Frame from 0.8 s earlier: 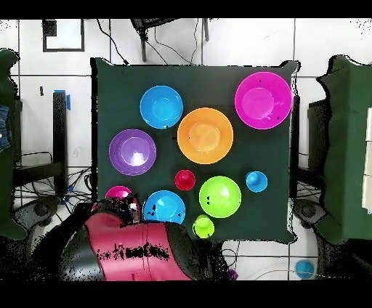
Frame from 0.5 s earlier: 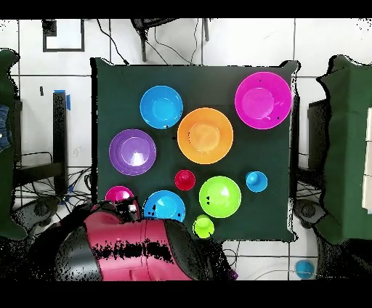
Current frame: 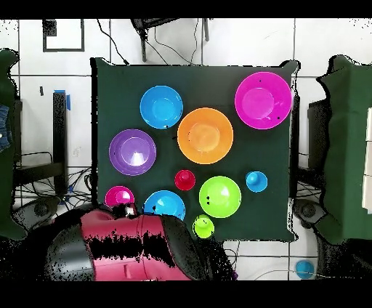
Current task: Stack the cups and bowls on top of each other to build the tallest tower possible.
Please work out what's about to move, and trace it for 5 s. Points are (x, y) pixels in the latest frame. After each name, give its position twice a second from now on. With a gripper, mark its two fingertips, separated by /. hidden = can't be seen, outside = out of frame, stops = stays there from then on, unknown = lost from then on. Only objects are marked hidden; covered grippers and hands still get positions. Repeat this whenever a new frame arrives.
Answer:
gripper: (115, 207)/(132, 204) (97, 207)/(113, 204) (87, 194)/(103, 192) (95, 191)/(110, 189) (103, 190)/(117, 188) (113, 183)/(127, 183) (119, 192)/(132, 191) (126, 202)/(139, 200) (134, 205)/(146, 203) (140, 205)/(151, 203) (147, 208)/(158, 206)

